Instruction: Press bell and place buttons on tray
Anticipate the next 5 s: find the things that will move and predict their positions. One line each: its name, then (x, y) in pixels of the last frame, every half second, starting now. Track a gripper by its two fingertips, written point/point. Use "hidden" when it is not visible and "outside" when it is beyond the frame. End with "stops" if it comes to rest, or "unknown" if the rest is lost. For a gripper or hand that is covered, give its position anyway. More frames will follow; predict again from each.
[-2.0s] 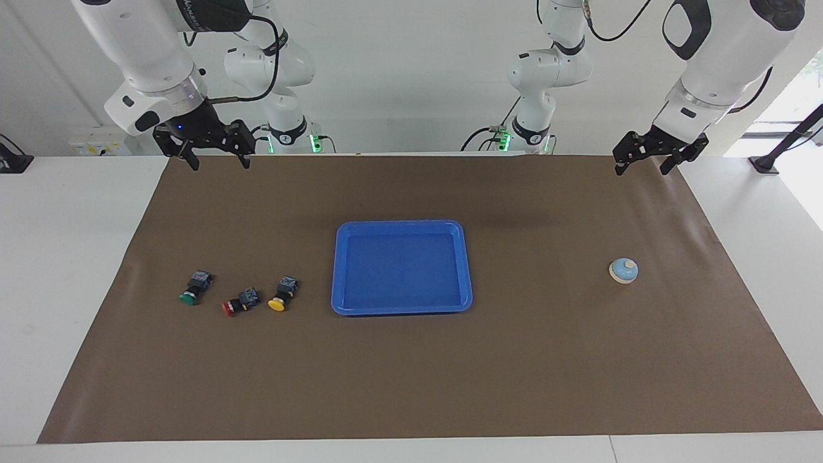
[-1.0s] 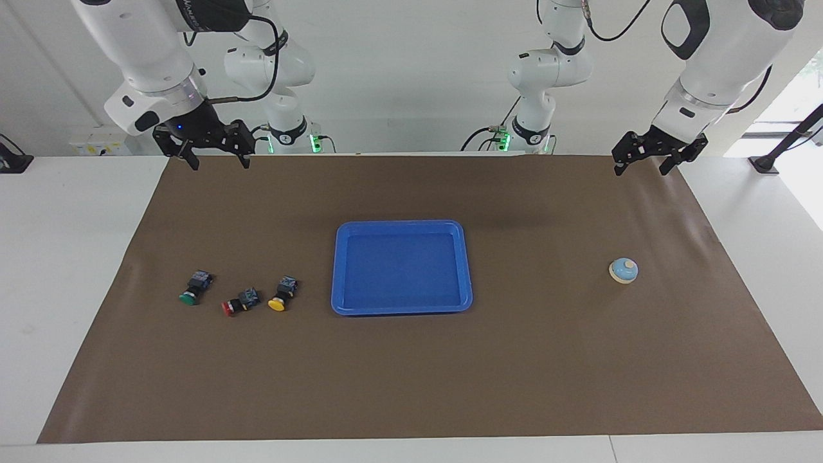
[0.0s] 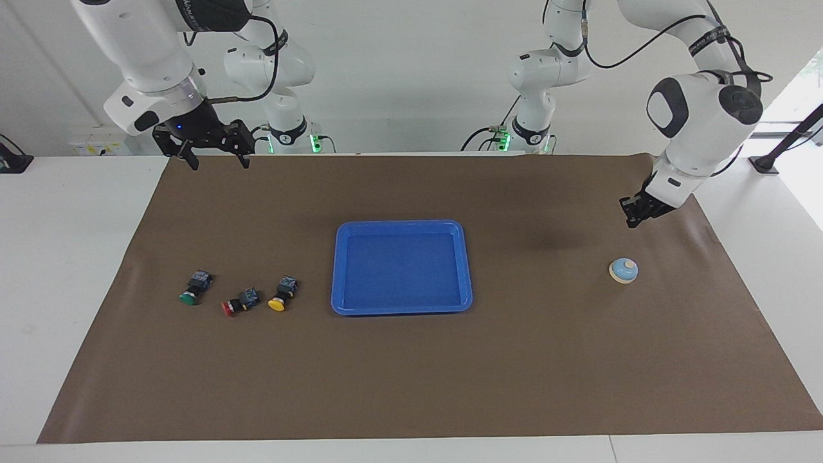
yellow push button: (283, 293) (283, 293) (283, 293) (283, 293) (283, 293) (283, 293) (283, 293) (283, 293) (283, 293) (313, 282) (366, 268)
robot's left gripper: (635, 222)/(636, 222) (633, 258)/(633, 258) (639, 256)/(640, 256) (638, 198)/(672, 195) (627, 188)/(668, 186) stops
robot's right gripper: (197, 165)/(245, 164) (197, 165)/(245, 164) (197, 165)/(244, 164) (198, 165)/(245, 164) (213, 179)/(259, 179) (251, 233)/(290, 240) (269, 277)/(303, 285) (270, 287)/(302, 294) (280, 291)/(294, 296) (300, 273)/(316, 277) (360, 265)/(375, 265)

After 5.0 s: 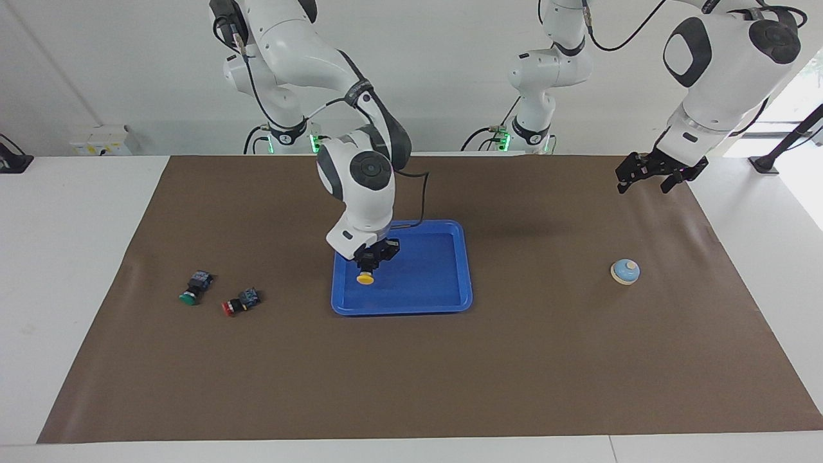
red push button: (240, 302) (240, 302) (240, 302) (240, 302) (240, 302) (240, 302) (240, 302) (241, 302) (276, 293) (347, 271) (398, 255)
robot's right gripper: (360, 265)/(375, 265) (357, 265)/(376, 265) (346, 261)/(383, 261) (271, 255)/(312, 259) (200, 270)/(229, 284) (220, 291)/(242, 308) (236, 294)/(256, 312) (244, 296)/(255, 305) (259, 290)/(271, 298) (354, 262)/(370, 266) (388, 254)/(403, 252)

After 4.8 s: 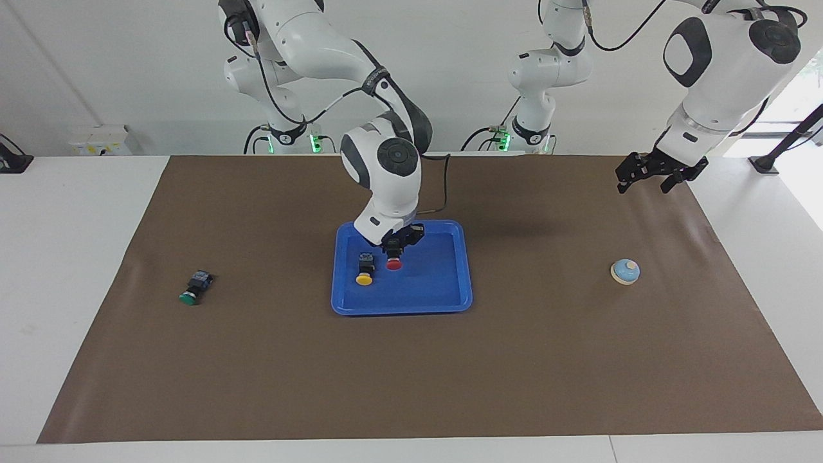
green push button: (195, 288) (195, 288) (195, 288) (195, 288) (195, 288) (195, 288) (195, 288) (198, 287) (266, 274) (367, 249) (429, 242)
robot's right gripper: (384, 251)/(400, 250) (392, 253)/(406, 250) (392, 250)/(416, 247) (344, 248)/(382, 250) (219, 264)/(260, 269) (172, 277)/(209, 282) (177, 286)/(212, 292) (192, 288)/(208, 291) (235, 277)/(253, 278) (365, 246)/(383, 246) (429, 244)/(445, 241)

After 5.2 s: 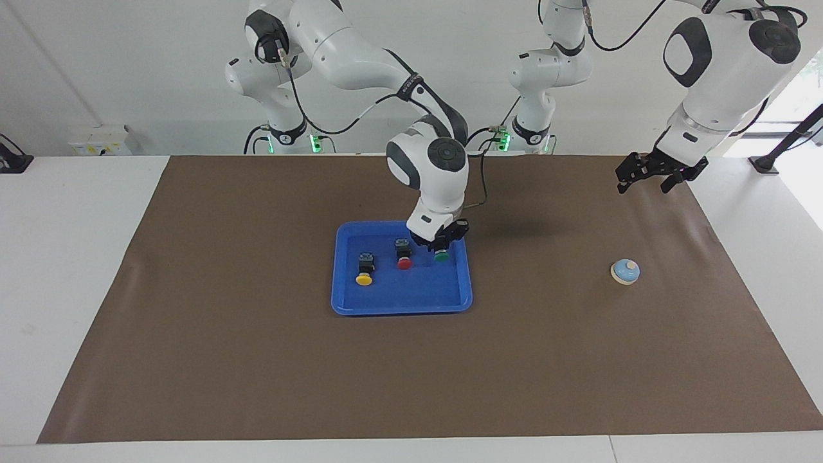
robot's right gripper: (430, 249)/(446, 247) (427, 254)/(447, 252) (383, 255)/(420, 257) (272, 256)/(314, 258) (221, 232)/(265, 231) (193, 168)/(241, 167) (190, 155)/(238, 155) stops

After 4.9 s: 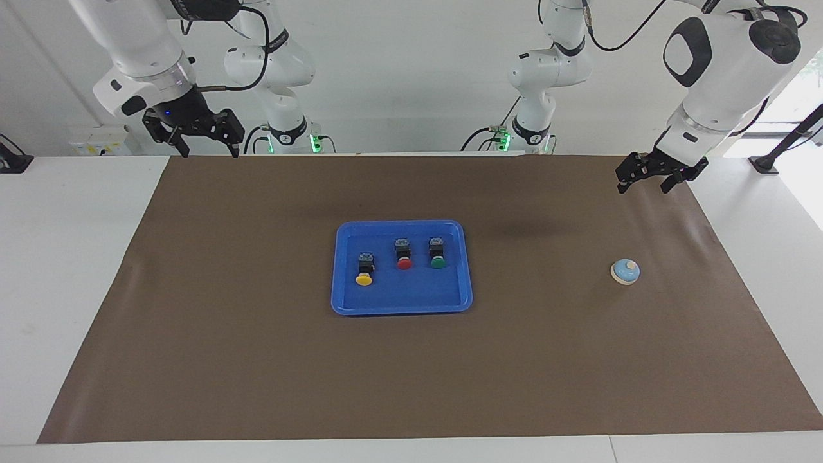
robot's left gripper: (626, 188)/(666, 186) (626, 188)/(666, 186) (626, 188)/(666, 186) (626, 189)/(658, 187) (635, 225)/(636, 225) (643, 265)/(643, 265) (640, 270)/(640, 270) (644, 257)/(654, 255) (640, 197)/(678, 193) (633, 186)/(672, 182) (631, 175)/(671, 172)

